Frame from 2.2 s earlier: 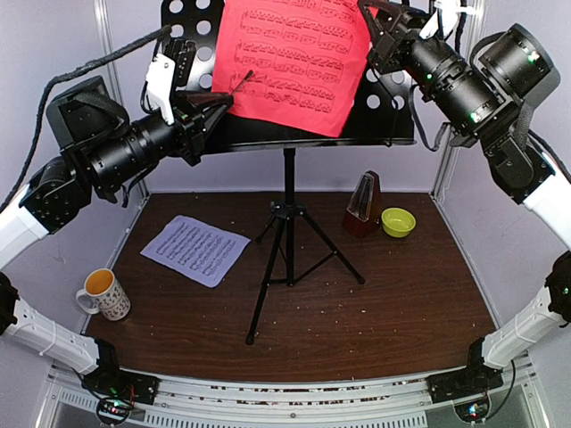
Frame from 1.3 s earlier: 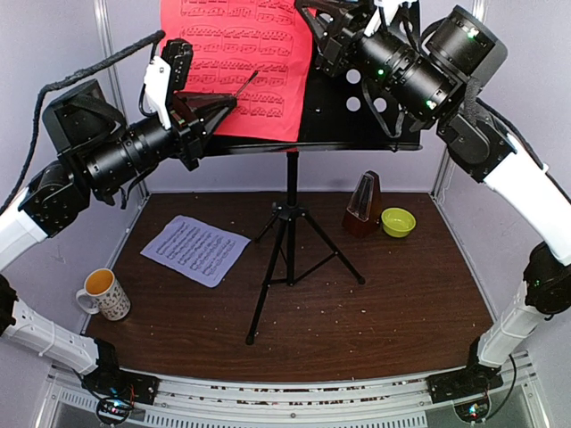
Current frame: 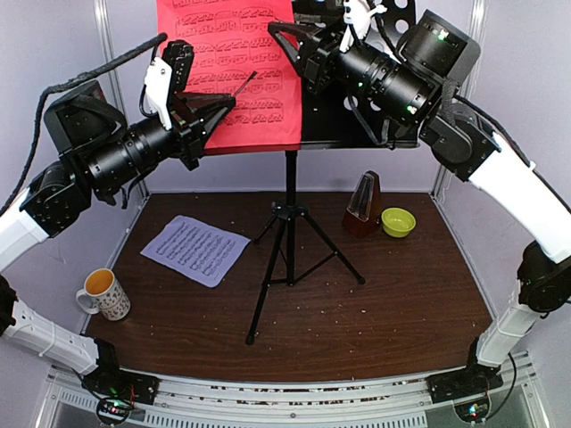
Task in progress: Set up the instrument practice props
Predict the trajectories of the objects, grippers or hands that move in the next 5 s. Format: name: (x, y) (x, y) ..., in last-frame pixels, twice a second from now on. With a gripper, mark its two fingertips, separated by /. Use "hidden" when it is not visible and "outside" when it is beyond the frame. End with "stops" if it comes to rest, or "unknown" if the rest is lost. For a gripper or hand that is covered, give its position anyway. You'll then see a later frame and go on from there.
red sheet music: (228, 64) (217, 65) stops
robot's left gripper: (233, 100)/(233, 101) (225, 93)/(235, 101) (216, 88)/(229, 99) (179, 83)/(198, 91) (136, 77)/(156, 78) (149, 79)/(170, 81) (150, 81)/(171, 82) (172, 83)/(190, 85) (178, 82)/(195, 85) (179, 82)/(196, 85) (150, 82)/(178, 87)
robot's right gripper: (273, 26)/(288, 18) (275, 23)/(298, 12) (289, 25)/(314, 14) (299, 37)/(320, 31) (297, 64)/(314, 60) (299, 75)/(315, 74) (282, 80)/(297, 79) (281, 80)/(293, 80) (286, 81)/(286, 81) (299, 92)/(299, 92) (300, 86)/(310, 86)

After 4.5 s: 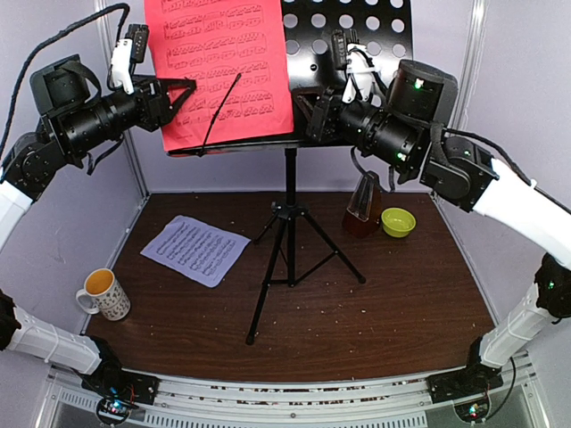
white sheet music: (195, 250) (195, 250) (195, 250) (195, 250) (195, 250) (197, 251) (204, 259) (218, 278) (219, 284) (219, 284) (229, 274)
robot's left gripper: (179, 82)/(196, 85) (155, 82)/(182, 87) (99, 122)/(128, 117) (132, 212)/(157, 203) (174, 246)/(196, 240) (195, 260)/(216, 258) (201, 275)/(221, 276) (223, 308)/(240, 315) (191, 309)/(211, 304) (179, 319)/(198, 302) (200, 293)/(211, 276)
robot's right gripper: (298, 92)/(298, 92) (298, 88)/(308, 87) (316, 68)/(339, 67) (363, 81)/(393, 79) (401, 146)/(428, 143) (401, 182)/(426, 178) (391, 198)/(416, 192) (389, 197)/(414, 191) (385, 194)/(409, 189) (384, 192)/(407, 188) (387, 190)/(410, 186)

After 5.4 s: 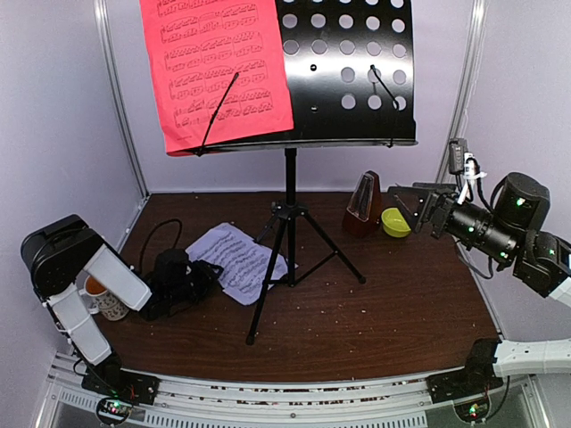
white sheet music: (237, 263) (230, 264) (210, 271) (232, 277) (235, 277) (235, 277) (238, 275) (246, 267) (224, 297) (220, 301) (220, 301)
robot's left gripper: (215, 280)/(222, 269) (204, 272)/(205, 272) (171, 238)/(172, 238) (158, 243)/(158, 243) (173, 290)/(186, 285) (183, 302)/(195, 292) (203, 287)/(211, 277) (219, 273)/(223, 266) (226, 261)/(227, 259) (196, 261)/(205, 250) (179, 319)/(189, 307)
robot's right gripper: (390, 190)/(413, 186) (391, 191)/(415, 187) (391, 191)/(414, 187) (371, 195)/(393, 189) (370, 194)/(391, 189) (373, 196)/(393, 192) (373, 197)/(394, 193) (374, 198)/(396, 195) (376, 197)/(398, 194) (378, 196)/(400, 193) (369, 198)/(392, 194)

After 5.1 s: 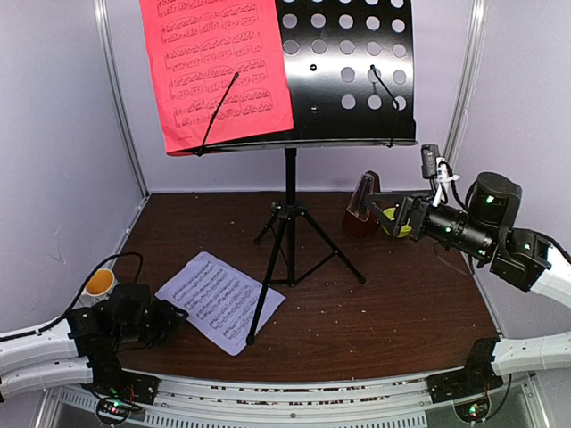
white sheet music: (220, 301) (226, 299) (249, 289) (235, 285) (199, 283) (197, 305) (231, 251) (280, 138) (273, 87) (275, 53) (282, 43)
robot's left gripper: (176, 326)/(186, 314) (199, 315)/(205, 306) (225, 293)/(227, 289) (211, 293)/(211, 293) (169, 265)/(169, 265) (194, 301)/(194, 301) (217, 289)/(217, 290) (227, 127)/(227, 127) (210, 29)/(210, 29) (234, 16)/(234, 16) (241, 10)/(241, 10)
robot's right gripper: (368, 199)/(391, 195) (368, 197)/(390, 194) (374, 196)/(396, 193) (376, 197)/(398, 194) (374, 192)/(397, 189) (369, 191)/(393, 187) (378, 183)/(401, 179) (416, 137)/(438, 137) (421, 93)/(443, 101) (400, 77)/(422, 83) (383, 86)/(403, 89)

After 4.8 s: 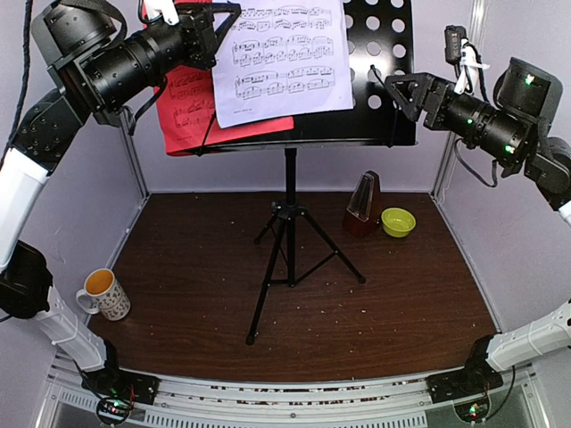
white sheet music: (281, 44) (284, 43) (284, 41) (299, 43) (325, 53) (341, 60) (350, 65) stops
robot's left gripper: (238, 9)/(238, 9) (240, 9)/(240, 9) (242, 9)/(242, 9) (248, 10)/(248, 10) (287, 31)/(287, 31) (299, 27)/(299, 27) (311, 42)/(311, 42) (303, 41)/(322, 47) (270, 20)/(296, 26) (213, 15)/(239, 18) (117, 68)/(138, 62)
robot's right gripper: (387, 81)/(409, 85) (385, 89)/(397, 90) (391, 88)/(392, 88) (395, 90)/(396, 90) (395, 90)/(395, 90) (395, 90)/(395, 90) (394, 91)/(394, 91) (392, 91)/(399, 89) (394, 93)/(405, 91) (407, 85)/(430, 83) (426, 108)/(455, 108)

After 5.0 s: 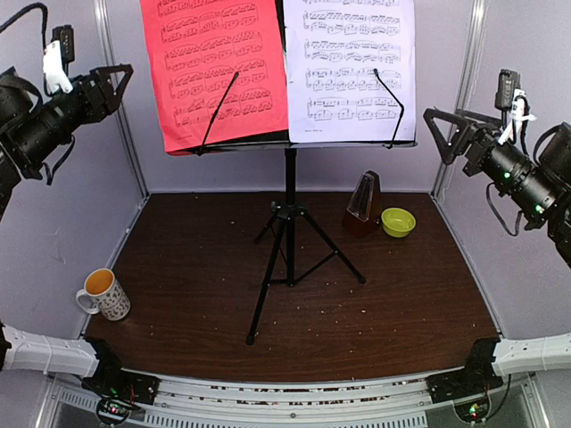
brown metronome: (363, 207) (363, 207) (363, 207) (363, 207) (363, 207) (363, 207) (365, 210) (366, 215) (365, 218) stops
robot's left gripper: (112, 76)/(134, 70) (127, 165)/(146, 157) (126, 177)/(145, 168) (125, 176)/(144, 167) (122, 176)/(141, 167) (121, 175)/(140, 167) (117, 175)/(136, 166) (118, 174)/(137, 166) (122, 175)/(141, 167) stops
robot's right gripper: (426, 112)/(455, 112) (409, 177)/(441, 184) (378, 161)/(409, 177) (367, 160)/(397, 175) (363, 167)/(390, 179) (366, 174)/(389, 183) (369, 178)/(383, 183) (369, 182)/(384, 186) (361, 186)/(382, 187) (362, 177)/(390, 183) (369, 191)/(385, 195)

